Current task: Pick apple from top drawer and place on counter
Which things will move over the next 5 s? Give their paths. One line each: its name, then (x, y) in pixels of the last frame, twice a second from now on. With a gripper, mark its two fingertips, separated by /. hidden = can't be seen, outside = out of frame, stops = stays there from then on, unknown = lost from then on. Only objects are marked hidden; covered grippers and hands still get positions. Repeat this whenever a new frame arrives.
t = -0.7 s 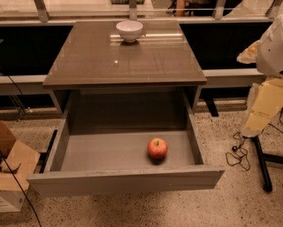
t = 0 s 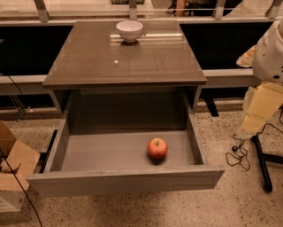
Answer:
red apple: (157, 149) (157, 149) (157, 149) (157, 149) (157, 149) (157, 149) (157, 149) (155, 150) (154, 150) (155, 134) (163, 106)
robot gripper: (242, 135)/(238, 63) (213, 132)/(215, 67) (185, 130)/(192, 70) (163, 131)/(174, 80) (156, 141)/(168, 103) (149, 150)/(161, 125) (146, 154)/(157, 136) (145, 156)/(153, 140) (145, 158)/(149, 145) (146, 142)/(151, 128) (153, 115)/(158, 101)

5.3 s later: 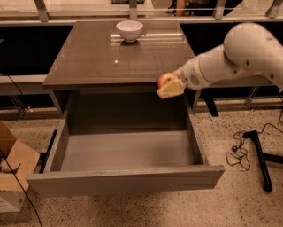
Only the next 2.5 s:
red apple: (168, 84) (163, 70) (156, 59) (152, 46) (151, 39) (153, 53)
robot gripper: (159, 94)/(164, 79) (155, 79)/(158, 65) (148, 66)/(152, 54) (143, 52)/(147, 41) (142, 45)/(146, 34) (141, 58)/(148, 46)

